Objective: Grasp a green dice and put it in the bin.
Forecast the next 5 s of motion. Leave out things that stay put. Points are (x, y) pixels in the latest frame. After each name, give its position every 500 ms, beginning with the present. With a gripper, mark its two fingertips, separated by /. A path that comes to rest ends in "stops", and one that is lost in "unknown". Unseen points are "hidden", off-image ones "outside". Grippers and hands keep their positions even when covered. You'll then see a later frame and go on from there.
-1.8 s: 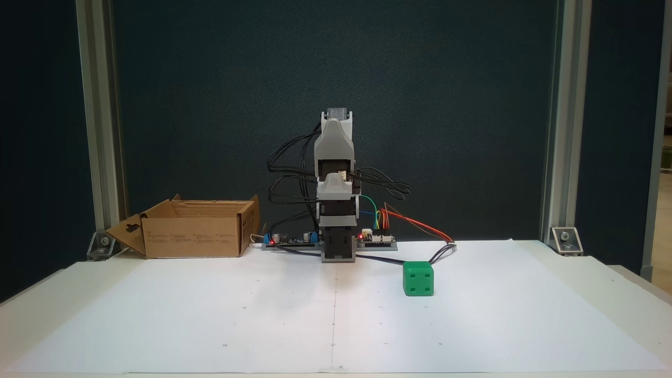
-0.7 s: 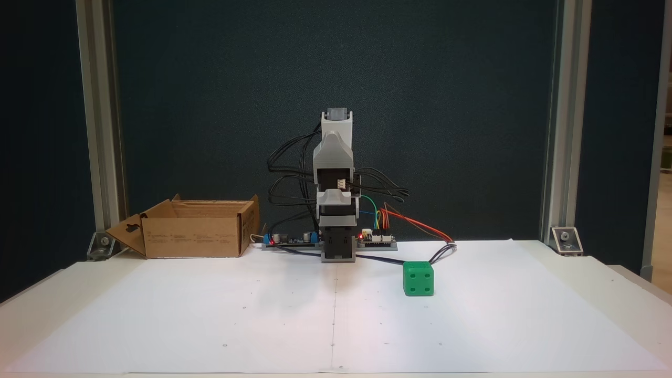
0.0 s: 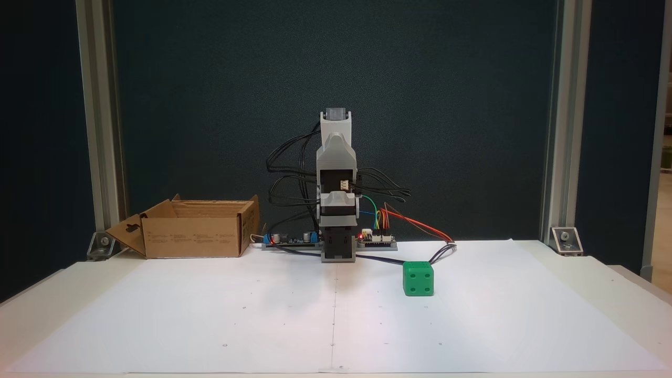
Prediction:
gripper: (342, 146)/(344, 191) (343, 196)/(344, 238) (333, 186)/(346, 220) (365, 188)/(377, 199) (379, 194)/(383, 191) (394, 218)/(394, 210) (410, 241)/(407, 233) (414, 253)/(411, 245) (428, 260)/(420, 251) (430, 272)/(422, 261) (424, 281)/(419, 269)

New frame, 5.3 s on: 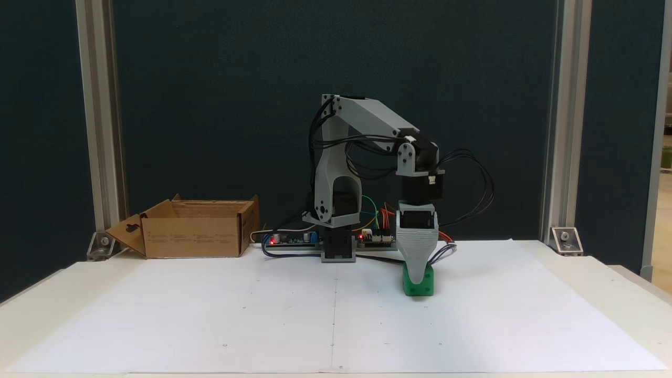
green dice: (418, 278) (418, 278) (415, 240) (413, 203) (313, 183) (213, 164) hidden hidden hidden hidden hidden
gripper: (422, 291)/(419, 277) (422, 301)/(420, 285) (417, 300)/(417, 292) (412, 231)/(416, 227) (290, 188)/(309, 191) (194, 172)/(214, 178) (184, 198)/(200, 202) (154, 182)/(190, 193) (227, 126)/(256, 155) (325, 130)/(332, 171) (313, 81)/(320, 134)

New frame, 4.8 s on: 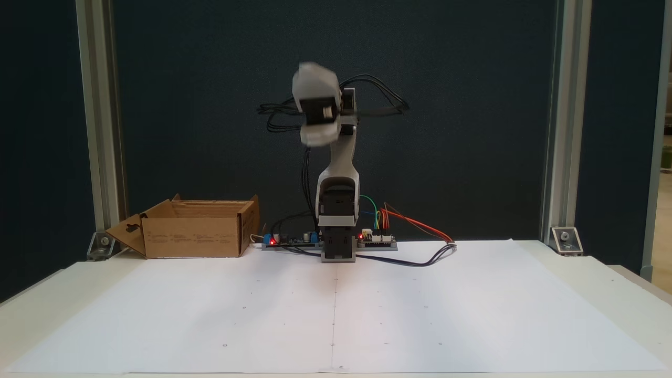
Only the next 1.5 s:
gripper: (311, 70)/(319, 123) (318, 137)/(324, 185) (326, 154)/(331, 199) (328, 141)/(332, 185)

